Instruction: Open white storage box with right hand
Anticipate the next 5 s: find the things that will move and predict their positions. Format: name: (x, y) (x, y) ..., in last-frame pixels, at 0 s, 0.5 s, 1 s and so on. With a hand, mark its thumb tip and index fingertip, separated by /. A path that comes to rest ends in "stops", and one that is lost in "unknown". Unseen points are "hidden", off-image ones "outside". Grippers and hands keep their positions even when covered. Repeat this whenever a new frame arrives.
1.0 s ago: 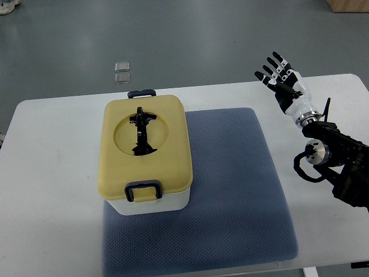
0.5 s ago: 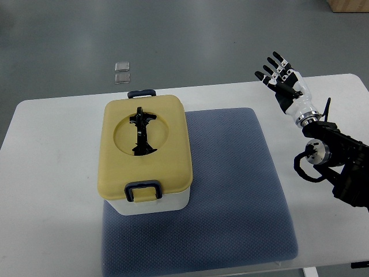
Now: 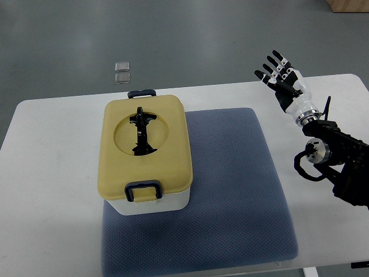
yellow box lid with black handle: (145, 147) (145, 147) (145, 147) (145, 147) (145, 147) (146, 147) (147, 148) (136, 147) (145, 125) (198, 72) (229, 83)
white and black five-fingered robot hand: (269, 84)/(274, 51) (256, 70)/(259, 29) (188, 81)/(167, 32) (167, 131)/(110, 111) (161, 137)/(111, 132) (157, 135)/(130, 138) (152, 134)/(137, 142) (140, 125)/(125, 134) (154, 94)/(137, 100) (211, 43)/(194, 46) (245, 59)/(229, 61)

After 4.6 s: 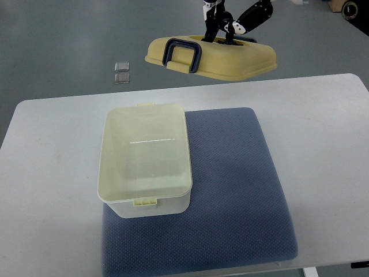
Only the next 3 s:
yellow box lid with black handle: (212, 58) (235, 93) (246, 118) (242, 130) (238, 141) (238, 149) (238, 150)
white and black five-fingered robot hand: (226, 29)/(210, 32) (252, 70)/(236, 72) (263, 99)/(247, 100) (257, 112)/(242, 113) (250, 125)/(236, 124) (245, 136)/(213, 109) (229, 104)/(217, 60)

